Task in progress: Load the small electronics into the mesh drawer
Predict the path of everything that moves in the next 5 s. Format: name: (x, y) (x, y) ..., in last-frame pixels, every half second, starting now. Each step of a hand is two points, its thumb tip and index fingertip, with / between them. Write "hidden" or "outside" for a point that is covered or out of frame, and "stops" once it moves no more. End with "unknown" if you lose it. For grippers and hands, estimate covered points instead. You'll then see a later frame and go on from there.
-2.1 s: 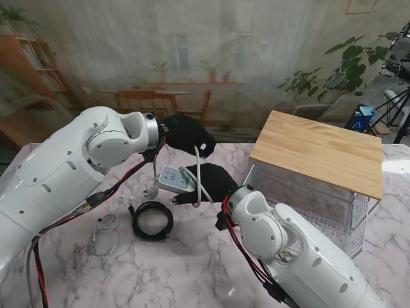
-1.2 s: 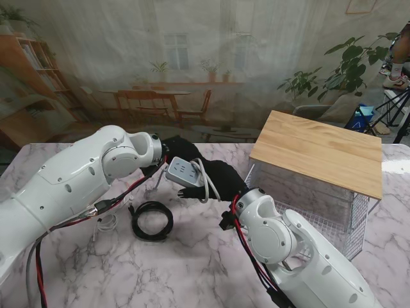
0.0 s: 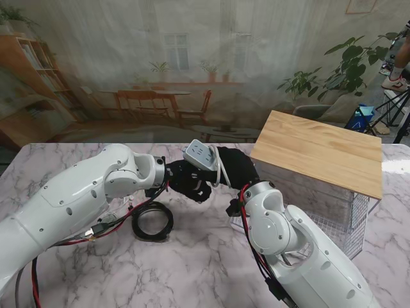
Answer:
white power strip with cord: (207, 161) (211, 158) (208, 159) (205, 160) (204, 163) (201, 167) (198, 171) (194, 174) (193, 177) stops
left robot hand: (199, 201)/(206, 196) (194, 209)/(201, 206) (195, 208)/(202, 204) (196, 205)/(204, 200) (202, 189)/(210, 185) (202, 169)/(211, 165) (202, 157)/(209, 155) (199, 154)/(205, 155) (195, 158)/(203, 157) (193, 161)/(213, 154) (191, 164)/(222, 150)
right robot hand: (193, 174)/(208, 153) (199, 171)/(213, 148) (196, 171)/(210, 149) (192, 173)/(206, 151) (193, 178)/(204, 155) (191, 183)/(201, 159) (189, 188)/(199, 162) (187, 191)/(197, 165) (186, 194)/(195, 167) stops

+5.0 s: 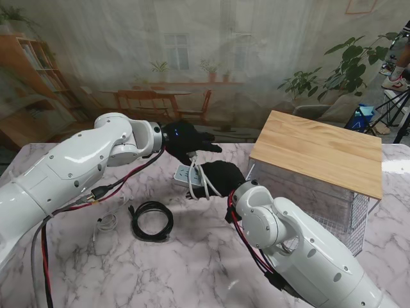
white power strip with cord: (194, 178) (192, 178) (192, 178) (191, 179) (191, 179) (193, 177) (195, 174) (197, 171) (200, 169) (202, 164) (203, 160)
left robot hand: (191, 164)/(222, 150) (187, 166)/(223, 137) (193, 159)/(208, 152) (193, 159)/(207, 152) (193, 158)/(205, 151) (187, 152)/(198, 144) (175, 159)/(193, 144) (162, 167)/(188, 144) (154, 171)/(185, 146) (173, 191)/(195, 168) (191, 193)/(201, 184)
right robot hand: (186, 196)/(196, 168) (186, 197)/(195, 169) (184, 197)/(194, 169) (184, 197)/(194, 169) (185, 196)/(195, 169) (188, 193)/(197, 167) (190, 190)/(199, 164) (192, 187)/(201, 162) (193, 185)/(202, 160) (193, 179)/(204, 154) (194, 175)/(206, 152)

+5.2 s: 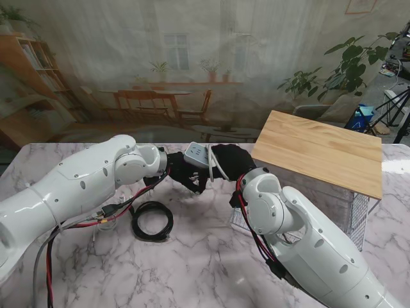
white power strip with cord: (204, 159) (206, 159) (206, 161) (206, 162) (204, 164) (199, 168) (196, 172) stops
left robot hand: (197, 192)/(202, 190) (196, 204)/(204, 200) (194, 210)/(204, 204) (194, 198)/(205, 192) (199, 176)/(209, 172) (197, 157)/(205, 155) (195, 148)/(202, 148) (194, 155)/(201, 156) (194, 161)/(203, 161) (190, 163)/(213, 156) (179, 162)/(216, 142)
right robot hand: (194, 174)/(206, 151) (196, 171)/(209, 149) (196, 172)/(210, 150) (196, 174)/(208, 152) (195, 178)/(206, 155) (190, 184)/(201, 160) (187, 189)/(198, 163) stops

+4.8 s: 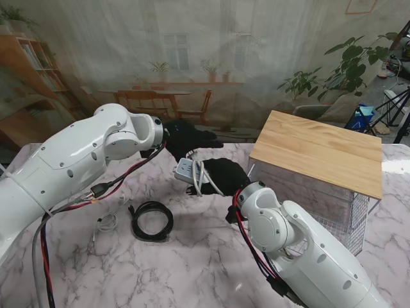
white power strip with cord: (193, 173) (196, 169) (198, 165) (221, 158) (259, 162) (272, 181) (273, 193) (274, 197) (275, 196) (281, 207) (282, 212)
left robot hand: (181, 164)/(222, 146) (175, 159)/(205, 136) (168, 155)/(188, 126) (161, 160)/(167, 143) (164, 178)/(167, 165) (167, 186)/(170, 173) (167, 189)/(169, 176) (167, 191)/(170, 178) stops
right robot hand: (187, 191)/(197, 164) (189, 187)/(200, 160) (190, 183)/(202, 157) (212, 176)/(226, 151) (249, 182)/(264, 155) (265, 198)/(278, 174) (269, 210)/(280, 187) (273, 212)/(282, 189) (276, 210)/(284, 187) (274, 207)/(286, 180) (281, 207)/(288, 181)

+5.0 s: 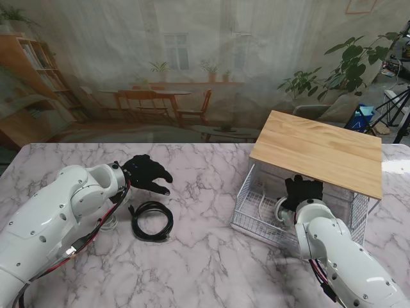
left robot hand: (168, 193)/(171, 181) (168, 193)/(171, 182) (168, 195)/(170, 183) (169, 197)/(171, 186) (169, 197)/(172, 186) (168, 197)/(174, 183) (158, 206)/(174, 182) (156, 211)/(173, 193) (154, 218)/(175, 198) (156, 214)/(172, 201) (158, 210)/(172, 203)
right robot hand: (281, 207)/(288, 181) (280, 208)/(287, 185) (277, 203)/(290, 189) (280, 205)/(286, 189) (274, 202)/(286, 186) (269, 201)/(281, 183) (265, 201)/(276, 180) (265, 205)/(275, 183) (262, 208)/(270, 185) stops

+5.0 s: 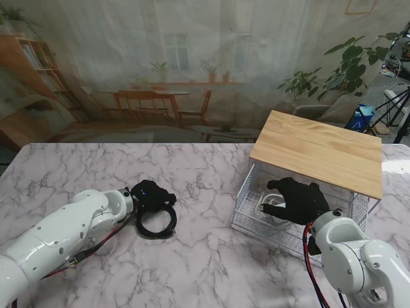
coiled black cable: (156, 219) (155, 221) (151, 218) (152, 210) (160, 190) (172, 176) (191, 169) (208, 167) (226, 165) (243, 162) (268, 177)
left robot hand: (158, 210)/(172, 203) (158, 210)/(172, 205) (158, 211)/(173, 207) (158, 200)/(172, 194) (165, 178)/(179, 173) (177, 162)/(191, 158) (199, 155)/(213, 150) (213, 152)/(227, 148) (211, 157)/(226, 146) (193, 164)/(208, 145) (161, 179)/(171, 165)
right robot hand: (261, 207)/(268, 185) (261, 207)/(268, 185) (261, 206)/(268, 185) (260, 205)/(267, 185) (246, 197)/(254, 178) (230, 188)/(241, 171) (211, 176)/(226, 162) (204, 166)/(220, 155) (221, 161)/(227, 150) (240, 159)/(246, 148) (269, 175)/(273, 163)

